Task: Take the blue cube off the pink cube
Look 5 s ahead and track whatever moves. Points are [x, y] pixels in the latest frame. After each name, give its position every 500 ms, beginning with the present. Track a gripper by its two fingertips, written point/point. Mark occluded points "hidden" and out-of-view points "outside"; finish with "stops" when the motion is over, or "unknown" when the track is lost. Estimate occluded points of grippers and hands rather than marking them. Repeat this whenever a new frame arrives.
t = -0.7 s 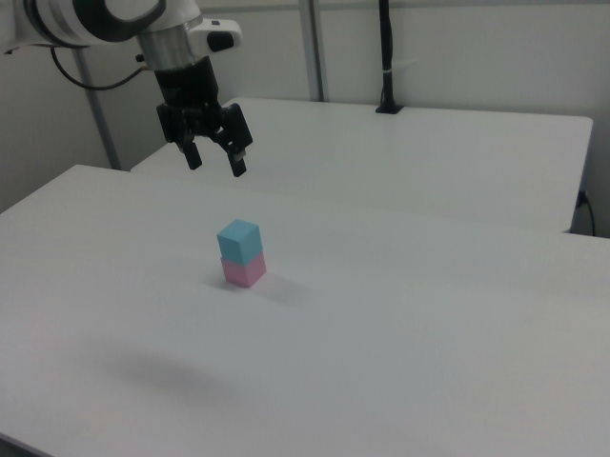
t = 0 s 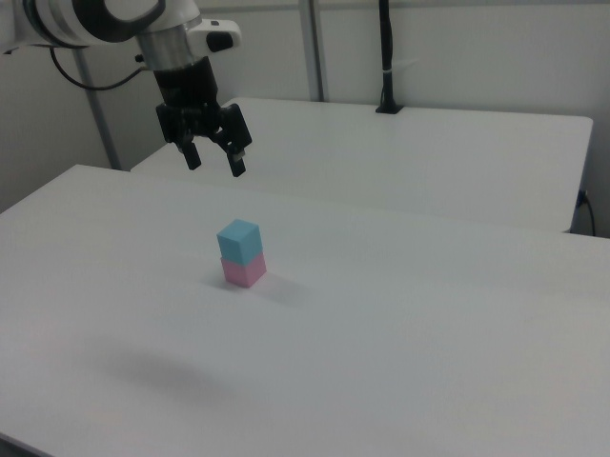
blue cube: [240, 242] [240, 242] [240, 242] [240, 242] [240, 242] [240, 241] [240, 240] [253, 243] [300, 255] [341, 269] [349, 295]
gripper: [240, 174]/[200, 168] [240, 174]/[200, 168] [249, 183]/[206, 179] [250, 196]/[210, 188] [246, 217]/[214, 204] [251, 234]/[221, 223] [250, 244]/[229, 238] [251, 233]/[232, 227] [304, 228]/[281, 224] [357, 271]/[330, 268] [366, 304]/[341, 300]

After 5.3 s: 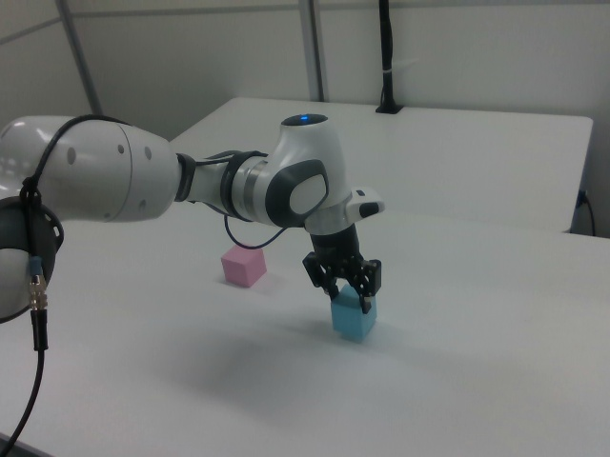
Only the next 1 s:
gripper: [367, 311]/[341, 306] [379, 297]/[336, 290] [300, 212]/[256, 205]

